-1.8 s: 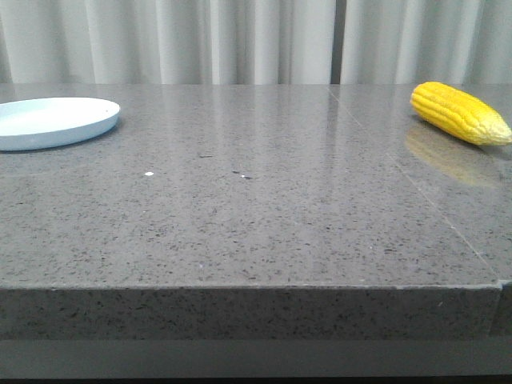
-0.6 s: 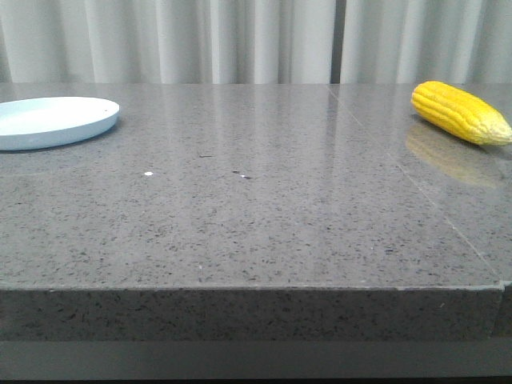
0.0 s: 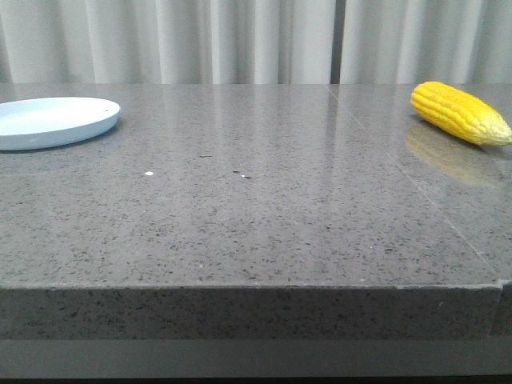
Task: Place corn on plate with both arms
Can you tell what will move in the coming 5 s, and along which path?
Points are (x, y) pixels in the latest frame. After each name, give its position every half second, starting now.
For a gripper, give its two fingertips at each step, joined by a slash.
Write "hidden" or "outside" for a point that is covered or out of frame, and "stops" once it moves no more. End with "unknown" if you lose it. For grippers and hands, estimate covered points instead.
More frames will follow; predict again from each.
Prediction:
light blue plate: (42, 122) (42, 122) (42, 122) (42, 122) (42, 122) (42, 122) (44, 123) (118, 89) (196, 93) (230, 130) (231, 146)
left gripper: outside outside outside outside outside outside outside (82, 62)/(90, 58) (123, 80)/(131, 76) (148, 109)/(174, 102) (130, 73)/(178, 69)

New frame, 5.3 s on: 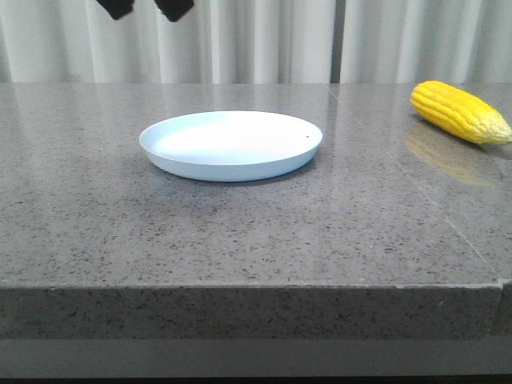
yellow corn cob: (461, 114) (461, 114) (461, 114) (461, 114) (461, 114) (462, 113) (456, 88) (387, 9) (265, 43) (230, 102) (226, 122)
right gripper: outside outside outside outside outside (435, 105)/(493, 101) (430, 101)/(473, 90) (350, 20)/(391, 12) (232, 53)/(278, 46) (208, 98)/(264, 94) (210, 81)/(280, 84)

